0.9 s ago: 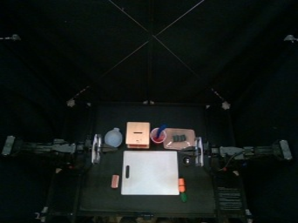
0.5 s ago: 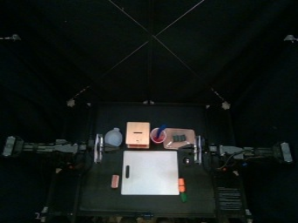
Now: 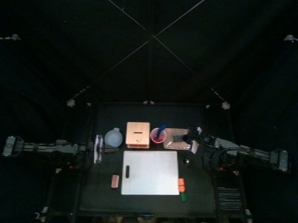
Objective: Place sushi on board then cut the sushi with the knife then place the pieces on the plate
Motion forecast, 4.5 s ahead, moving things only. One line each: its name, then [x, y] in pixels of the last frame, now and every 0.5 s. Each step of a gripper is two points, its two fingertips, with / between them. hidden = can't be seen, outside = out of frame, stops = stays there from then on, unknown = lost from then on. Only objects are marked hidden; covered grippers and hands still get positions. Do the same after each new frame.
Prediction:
dark green sushi roll: [179, 138] [179, 138] [179, 138] [179, 138] [179, 138] [179, 139] [178, 144] [173, 152] [164, 160] [158, 166]
right gripper: [181, 137]/[180, 140] [179, 136]/[178, 141] [178, 134]/[177, 142] [178, 134]/[177, 143] [179, 135]/[179, 143] [179, 137]/[179, 143] [178, 142]/[178, 147] [173, 149]/[174, 154] [164, 158]/[166, 163] [157, 163]/[160, 169]

